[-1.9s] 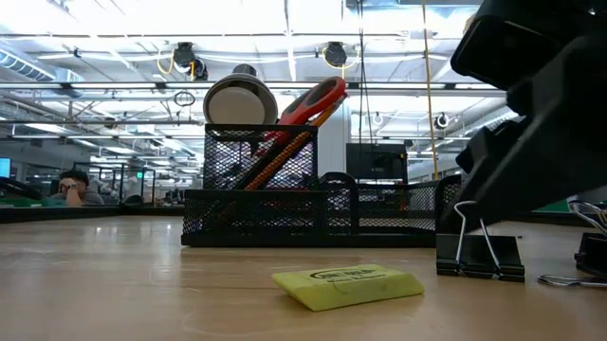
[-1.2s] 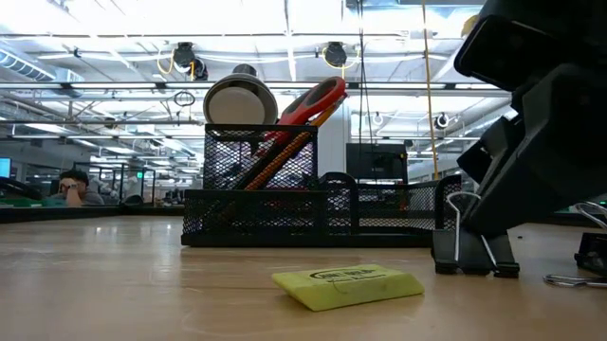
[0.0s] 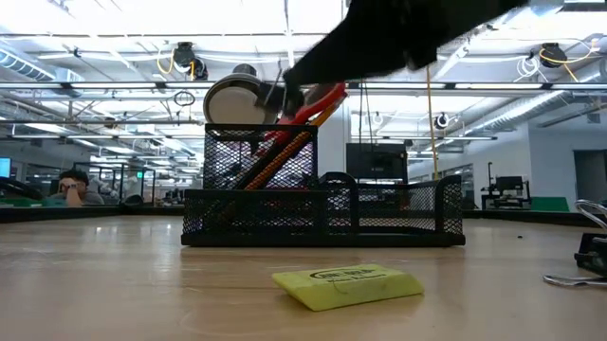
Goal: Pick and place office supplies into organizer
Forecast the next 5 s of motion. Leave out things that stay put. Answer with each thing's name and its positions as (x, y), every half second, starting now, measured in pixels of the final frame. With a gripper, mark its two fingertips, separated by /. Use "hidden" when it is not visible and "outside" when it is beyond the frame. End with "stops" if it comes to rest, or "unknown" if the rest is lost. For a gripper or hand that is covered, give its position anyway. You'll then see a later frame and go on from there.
black binder clip: (280, 96) (265, 169) (267, 186) (295, 220) stops
black binder clip: (598, 250) (598, 250) (598, 250) (598, 250) (598, 250) (598, 250) (598, 250) (598, 250) (598, 248) (554, 228) (443, 186)
robot's right gripper: (291, 79)/(291, 79) (273, 148)/(273, 148) (277, 163)/(277, 162) (275, 158)/(279, 155) (438, 9)/(405, 26) (514, 132)/(498, 138) (560, 158)/(549, 164) (581, 216)/(573, 225) outside/(597, 238) (594, 223)/(593, 223) (418, 43)/(417, 43)

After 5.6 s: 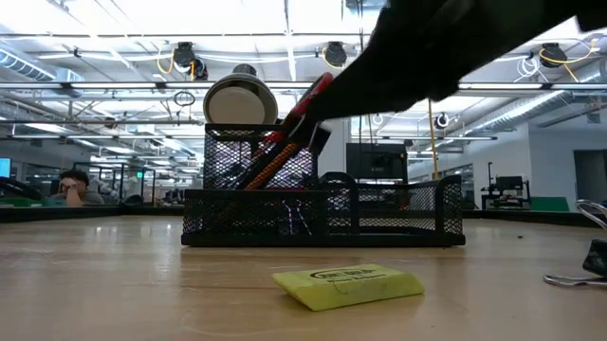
black binder clip: (309, 135) (307, 164) (304, 192) (300, 215) stops
robot's right gripper: (308, 110)/(308, 110) (278, 144)/(278, 144) (278, 147)/(279, 147) (278, 146)/(280, 146) (423, 57)/(409, 73) outside outside/(561, 191) (605, 129)/(535, 136) outside/(542, 179) outside/(541, 196) outside/(560, 232)

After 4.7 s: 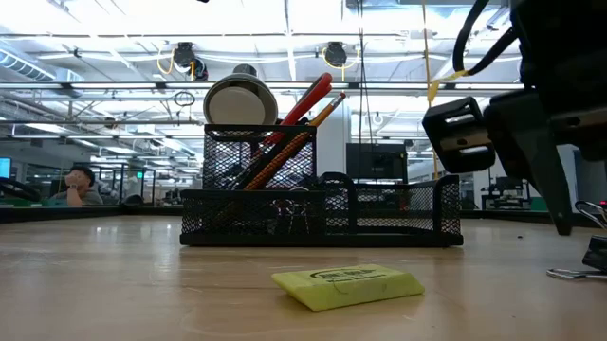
black binder clip: (599, 254) (598, 245) (458, 163) (335, 109) (273, 168) (246, 201) (241, 217) (240, 220) (245, 221) stops
red-handled scissors: (285, 129) (285, 129) (285, 129) (282, 129) (271, 130) (268, 131) (272, 132) (272, 132) (288, 129) (294, 127) (296, 127)
black mesh desk organizer: (311, 199) (311, 199) (311, 199) (310, 199) (305, 198) (303, 198) (303, 198) (303, 198) (318, 199) (323, 199) (325, 199)
robot's right gripper: outside/(546, 223) (596, 239)/(590, 239) (503, 128)/(502, 128) (298, 85)/(298, 85) (264, 148)/(264, 148) (260, 153)/(260, 150) (319, 133)/(317, 128) (364, 174)/(364, 174) (391, 193)/(391, 193) (379, 160)/(379, 160) outside

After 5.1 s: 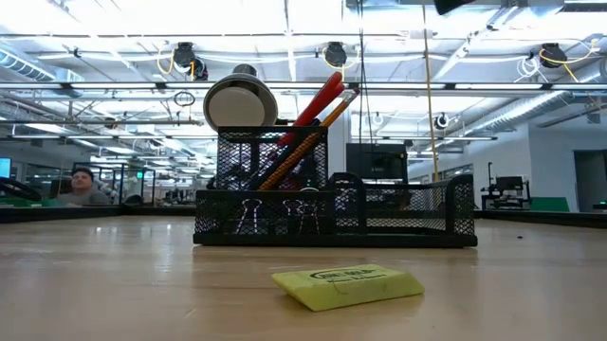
yellow eraser: (347, 286) (347, 286) (347, 286) (347, 286) (347, 286) (347, 286) (358, 288) (298, 213) (273, 166) (269, 173) (258, 201)
robot's left gripper: outside (228, 7)/(228, 4) outside (324, 160)/(327, 157) (318, 229)/(344, 243) (297, 317)/outside outside (293, 214)/(293, 220) (271, 149)/(269, 153) (268, 170)/(267, 176) (261, 181)/(260, 189)
robot's right gripper: outside (441, 3)/(441, 3) (466, 18)/(466, 18) (468, 17)/(468, 17) (468, 18)/(468, 18) (468, 22)/(468, 22) (468, 22)/(468, 22) (468, 28)/(468, 28) stops

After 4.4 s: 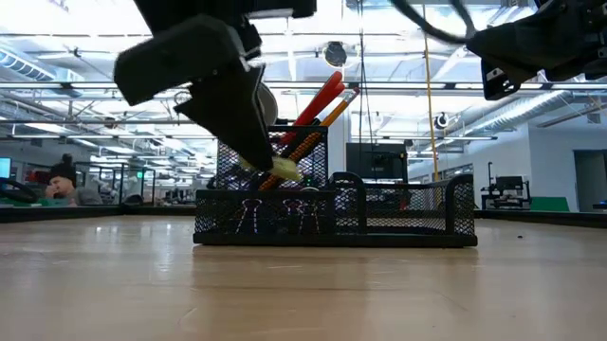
yellow eraser: (271, 168) (260, 195) (251, 214) (248, 219) stops
robot's left gripper: (271, 160)/(270, 165) (261, 182)/(260, 188) (264, 172)/(263, 191) (275, 0)/outside (223, 50)/(222, 49) (220, 59)/(220, 58) (224, 60)/(221, 57) (256, 61)/(252, 54) (301, 89)/(300, 83) (371, 115)/(373, 109) (406, 123)/(409, 117)
robot's right gripper: (468, 31)/(468, 31) (468, 32)/(468, 32) (468, 32)/(468, 32) outside outside outside outside (526, 303)/(526, 303) outside/(584, 118) outside/(545, 210) outside/(531, 250)

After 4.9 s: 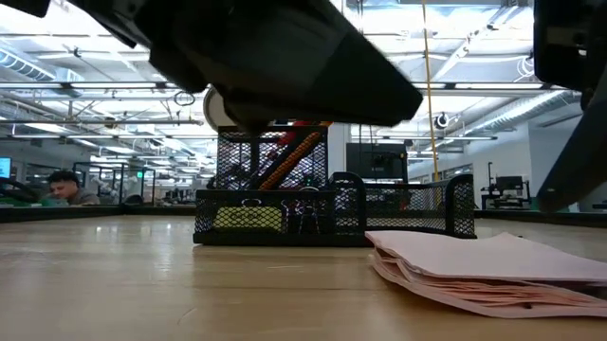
black binder clip: (292, 221) hidden hidden (292, 221) (292, 221) (292, 221) (292, 221) (295, 216) (298, 211) (302, 207) (308, 221)
black binder clip: (310, 217) hidden hidden (310, 217) (310, 217) (310, 217) (310, 217) (317, 217) (323, 217) stops
yellow eraser: (248, 219) (248, 219) (248, 219) (248, 219) (248, 219) (248, 219) (248, 219) (249, 223) (251, 226) (252, 230) (265, 221)
pink sticky note pad: (498, 273) (500, 275) (499, 276) (487, 252) (444, 160) (413, 144) (386, 151) (393, 167) (399, 183) (406, 199) (396, 224)
red-handled scissors: (297, 127) hidden hidden (297, 127) (297, 127) (297, 127) (297, 127) (253, 162) (210, 197) (166, 232) (106, 296)
black mesh desk organizer: (325, 199) (325, 199) (325, 199) (325, 199) (325, 199) (325, 199) (325, 199) (328, 186) (331, 174) (334, 161) (326, 198)
robot's left gripper: (401, 103)/(404, 96) (420, 268)/(424, 268) (406, 294)/(410, 295) (413, 273)/(417, 275) outside outside outside outside outside outside outside
robot's right gripper: outside/(530, 245) outside/(517, 261) (568, 335)/(512, 282) (539, 295)/(537, 293) (481, 125)/(480, 125) (426, 111)/(426, 111) (395, 121)/(395, 121) (393, 179)/(393, 179) (400, 213)/(399, 212) (412, 205)/(406, 197) (406, 183)/(401, 177)

